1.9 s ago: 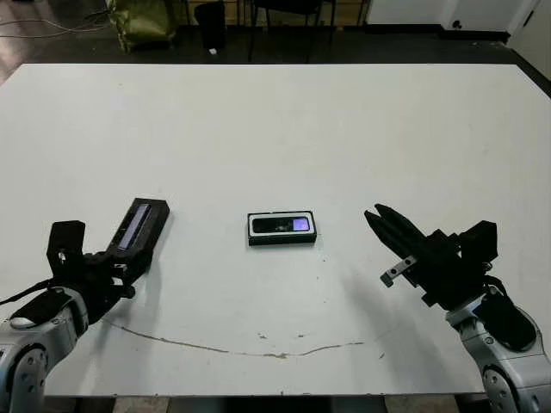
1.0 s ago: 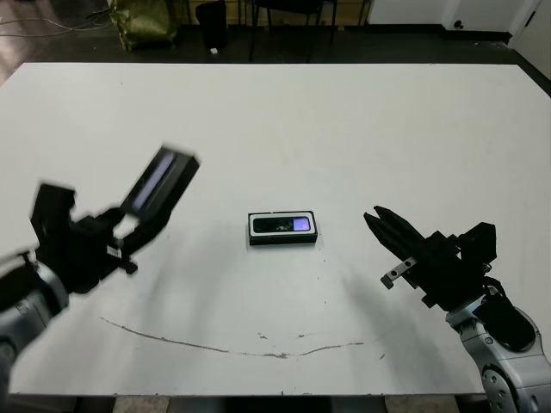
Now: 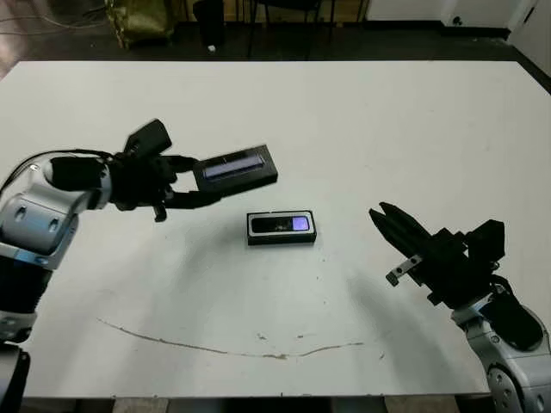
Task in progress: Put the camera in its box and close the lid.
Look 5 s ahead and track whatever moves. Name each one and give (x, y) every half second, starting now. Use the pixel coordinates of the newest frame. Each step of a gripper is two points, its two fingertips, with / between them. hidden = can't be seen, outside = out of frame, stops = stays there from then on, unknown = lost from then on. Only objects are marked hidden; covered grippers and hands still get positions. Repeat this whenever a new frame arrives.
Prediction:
black box lid: (235, 172) (248, 187) (258, 207) (265, 211) (271, 215) (275, 223) (274, 221) (273, 220) (271, 220) (264, 219) (270, 220)
left gripper: (201, 162)/(221, 196) (214, 177)/(232, 211) (226, 195)/(243, 228) (234, 199)/(250, 231) (241, 200)/(255, 233) (245, 207)/(257, 241) (245, 207)/(257, 242) (244, 209)/(256, 244) (243, 210)/(254, 244) (235, 211)/(246, 242) (240, 210)/(251, 242)

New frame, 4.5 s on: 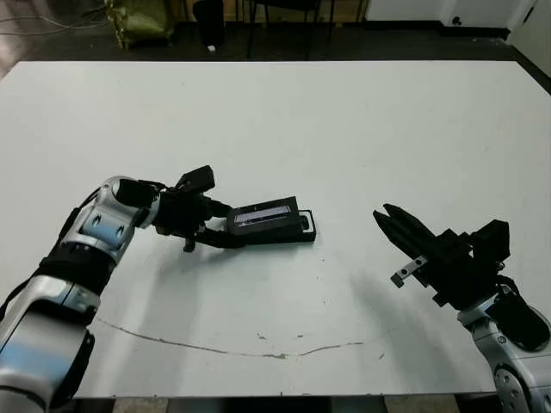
black box lid: (264, 219) (270, 220) (275, 220) (279, 220) stops
left gripper: (235, 211)/(246, 242) (240, 210)/(251, 242) (245, 210)/(256, 242) (250, 210)/(260, 242) (252, 210)/(261, 243) (254, 211)/(261, 243) (259, 210)/(263, 246) (268, 209)/(267, 254) (277, 208)/(271, 261) (282, 204)/(275, 261) (283, 190)/(279, 246)

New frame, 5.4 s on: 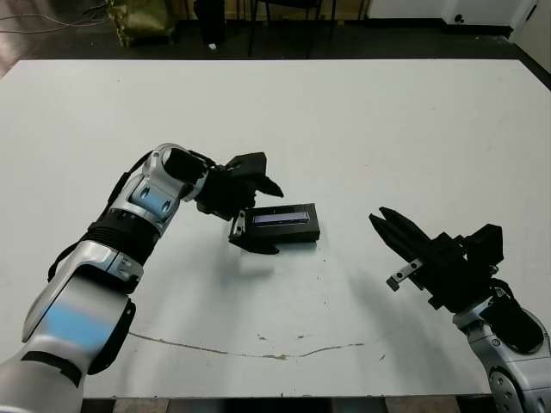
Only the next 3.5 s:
left gripper: (283, 196)/(279, 252) (286, 183)/(282, 238) (256, 163)/(284, 192) (267, 184)/(281, 190) (284, 203)/(292, 206) (285, 215)/(292, 218) (283, 216)/(290, 218) (217, 170)/(224, 172)
right gripper: (369, 215)/(379, 207) (369, 215)/(379, 208) (368, 216)/(378, 209) (367, 215)/(377, 208) (367, 216)/(377, 208) (366, 216)/(376, 208) (366, 217)/(376, 209) (377, 205)/(388, 198)

